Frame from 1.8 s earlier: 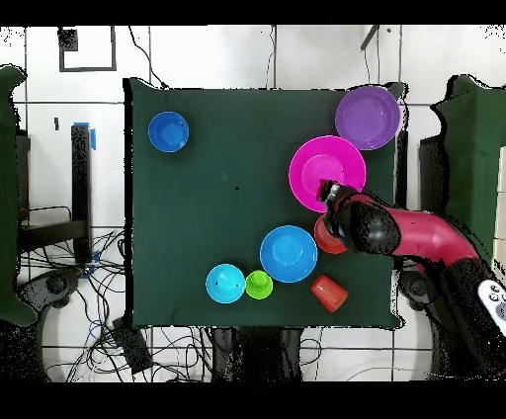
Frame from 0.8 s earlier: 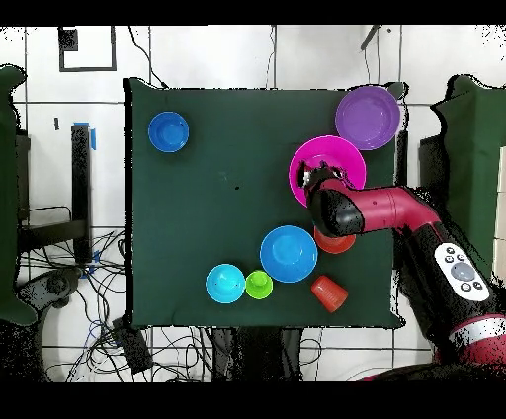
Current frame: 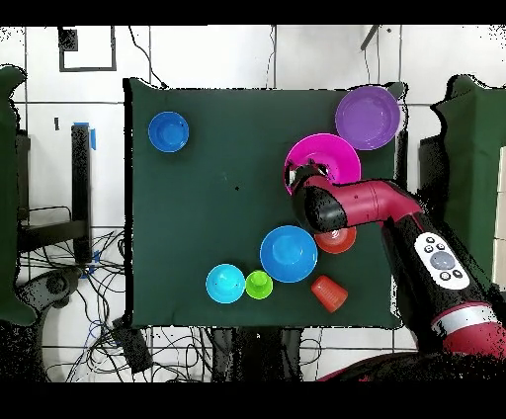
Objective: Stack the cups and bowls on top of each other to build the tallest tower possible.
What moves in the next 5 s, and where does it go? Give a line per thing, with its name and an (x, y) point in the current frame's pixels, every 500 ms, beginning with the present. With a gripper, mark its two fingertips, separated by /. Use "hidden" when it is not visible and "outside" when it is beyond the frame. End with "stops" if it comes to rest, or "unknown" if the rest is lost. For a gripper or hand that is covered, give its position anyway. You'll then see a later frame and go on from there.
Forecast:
large pink bowl: (322, 172) (322, 172) (322, 172) (322, 172) (322, 172) (321, 171) (316, 171) (305, 171) (299, 170) stops
gripper: (294, 161)/(308, 160) (289, 153)/(305, 152) (293, 151)/(309, 151) (329, 163)/(344, 165) (319, 162)/(333, 163) (301, 168)/(316, 167) (289, 172)/(303, 169) (275, 173)/(290, 169) (271, 178)/(286, 174) (273, 183)/(287, 180) (293, 188)/(308, 188)

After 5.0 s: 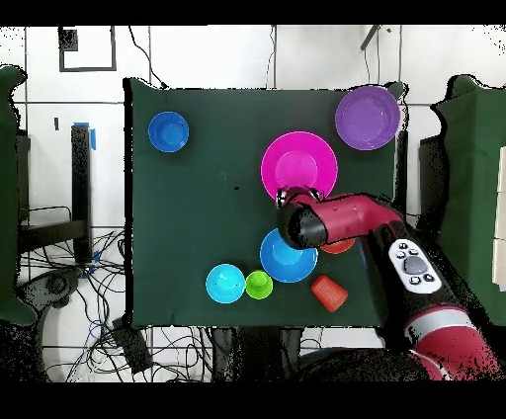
large pink bowl: (299, 170) (312, 180) (289, 172) (279, 171) (288, 174) (291, 175) (292, 176) (293, 177) (308, 181) stops
gripper: (289, 186)/(304, 186) (308, 193)/(321, 195) (290, 181)/(304, 179) (282, 178)/(296, 177) (295, 182)/(309, 181) (297, 184)/(311, 183) (297, 186)/(311, 186) (304, 188)/(318, 189) (322, 189)/(337, 192) (325, 186)/(340, 189) (324, 184)/(339, 187)

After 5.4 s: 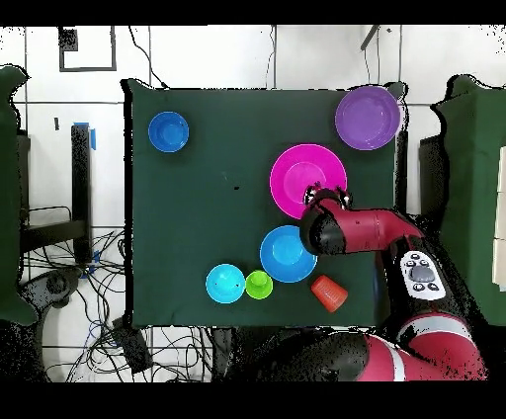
large pink bowl: (308, 182) (308, 182) (308, 182) (308, 182) (308, 182) (323, 185) (339, 185) (354, 183) (361, 183) stops
wide red cup: hidden hidden hidden (335, 232) (335, 232) hidden hidden (337, 246) hidden hidden hidden
gripper: (321, 182)/(335, 185) (319, 182)/(334, 184) (303, 190)/(317, 189) (280, 180)/(294, 177) (311, 180)/(326, 178) (338, 195)/(353, 197) (330, 213)/(344, 215) (290, 204)/(304, 203) (303, 203)/(317, 203) (333, 199)/(349, 201) (352, 207)/(369, 212)

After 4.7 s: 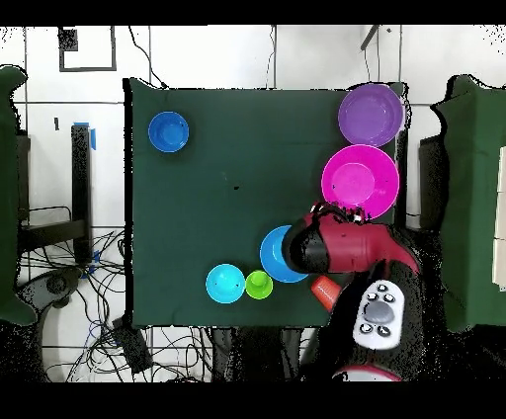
gripper: (342, 203)/(358, 207) (354, 203)/(371, 209) (372, 205)/(387, 212) (369, 198)/(385, 202) (353, 184)/(370, 187) (334, 182)/(349, 183) (318, 185)/(333, 185) (308, 182)/(323, 182) stops

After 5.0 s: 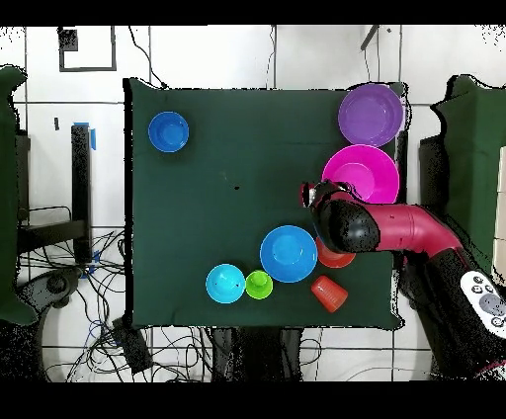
gripper: (310, 181)/(325, 180) (311, 181)/(326, 181) (311, 179)/(327, 178) (311, 176)/(326, 175) (308, 174)/(323, 174) (305, 170)/(320, 169) (313, 164)/(328, 162) (319, 154)/(334, 152) (323, 147)/(339, 144) (324, 139)/(341, 135) (329, 143)/(346, 140)

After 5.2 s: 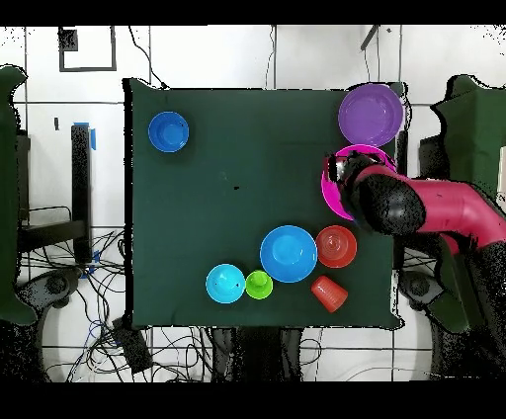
gripper: (335, 152)/(352, 151) (352, 176)/(370, 176) (342, 173)/(360, 171) (335, 178)/(352, 176) (326, 180)/(342, 178) (318, 180)/(333, 179) (318, 180)/(333, 179) (328, 175)/(344, 172) (341, 164)/(359, 160) (341, 153)/(358, 148) (332, 152)/(348, 146)

